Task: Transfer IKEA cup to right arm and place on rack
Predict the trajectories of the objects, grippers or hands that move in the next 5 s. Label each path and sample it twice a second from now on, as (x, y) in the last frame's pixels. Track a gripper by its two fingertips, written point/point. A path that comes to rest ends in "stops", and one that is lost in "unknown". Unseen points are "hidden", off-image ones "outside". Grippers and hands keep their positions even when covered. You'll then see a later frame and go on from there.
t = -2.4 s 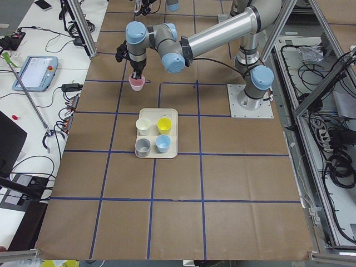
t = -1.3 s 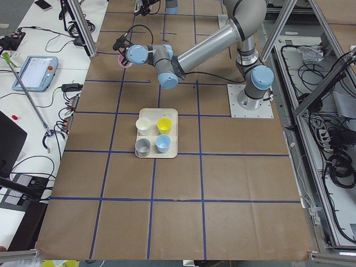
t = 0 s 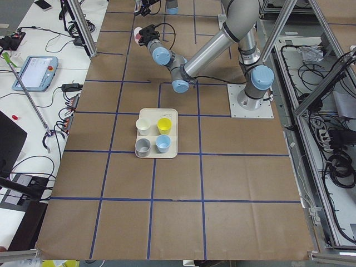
pink cup: (139, 35) (141, 32) (144, 28) (146, 25) stops
robot's left gripper: (144, 34)/(144, 34) (152, 25)/(152, 25) stops
robot's right gripper: (130, 0)/(135, 15) (129, 0)/(134, 15) (134, 5)/(140, 19) (139, 8)/(145, 22) (140, 11)/(147, 24) (140, 11)/(146, 24) (138, 8)/(144, 21) (140, 12)/(147, 24) (143, 16)/(150, 28) stops

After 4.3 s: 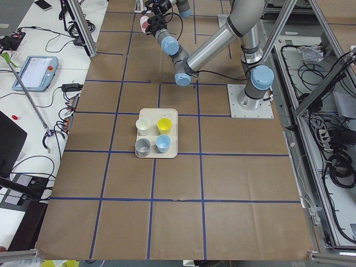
pink cup: (146, 24) (146, 24) (146, 24) (146, 24) (146, 24) (146, 24) (146, 24) (144, 21) (142, 18) (141, 17) hidden
robot's left gripper: (151, 23)/(152, 22) (151, 23)/(152, 23) (151, 23)/(152, 23) (151, 23)/(152, 23) (151, 23)/(152, 22) (151, 23)/(152, 22) (151, 23)/(152, 22) (148, 23)/(153, 20) (141, 29)/(154, 20) (136, 37)/(147, 26) (130, 49)/(139, 36)
robot's right gripper: (143, 15)/(149, 28) (141, 16)/(149, 29) (141, 17)/(148, 30) (141, 19)/(148, 31) (141, 19)/(148, 31) (141, 20)/(149, 32) (141, 22)/(147, 31) (141, 21)/(147, 31) (140, 20)/(145, 29) (133, 9)/(137, 17) outside/(130, 1)

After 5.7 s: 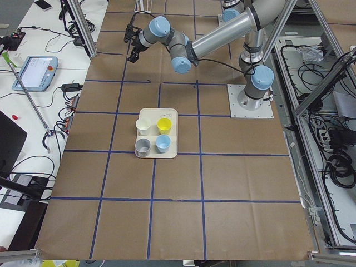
robot's left gripper: (129, 60)/(133, 46) (135, 58)/(137, 44) (152, 56)/(151, 43) (168, 51)/(165, 39) (169, 51)/(167, 40) (167, 50)/(166, 40) stops

